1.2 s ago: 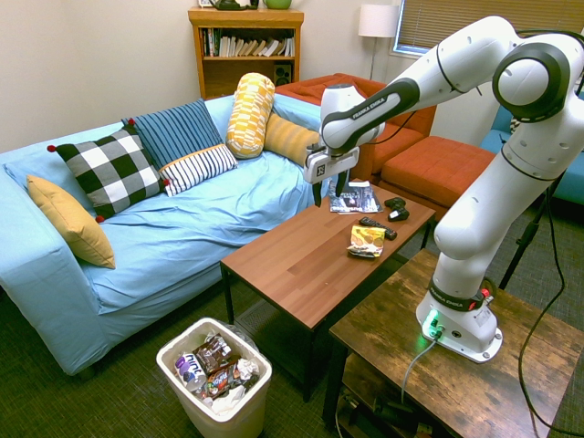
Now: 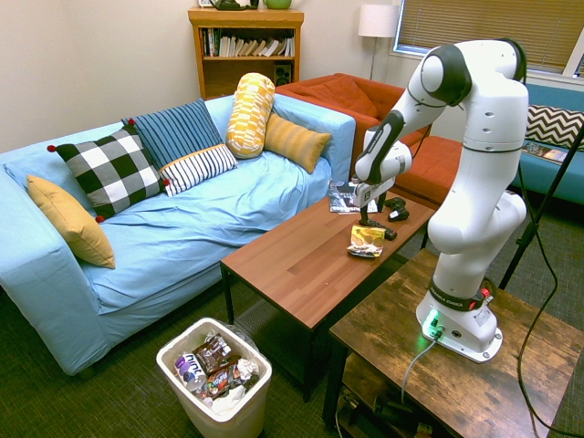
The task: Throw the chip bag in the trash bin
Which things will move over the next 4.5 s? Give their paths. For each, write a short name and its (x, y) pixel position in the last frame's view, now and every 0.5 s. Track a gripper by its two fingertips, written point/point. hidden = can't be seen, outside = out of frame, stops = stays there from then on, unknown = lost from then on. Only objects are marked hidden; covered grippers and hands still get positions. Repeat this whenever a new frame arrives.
yellow chip bag: (366, 241) (366, 241) (366, 241) (365, 242) (363, 241) (351, 228) (303, 217) (233, 265) (216, 331) (218, 344)
robot gripper: (365, 224)/(380, 212) (364, 235)/(378, 224) (365, 243)/(378, 231) (367, 245)/(375, 236) (368, 242)/(371, 238) (357, 228)/(359, 226) (311, 218)/(313, 216) (243, 259)/(246, 256) (223, 319)/(226, 317) (224, 333)/(227, 329)

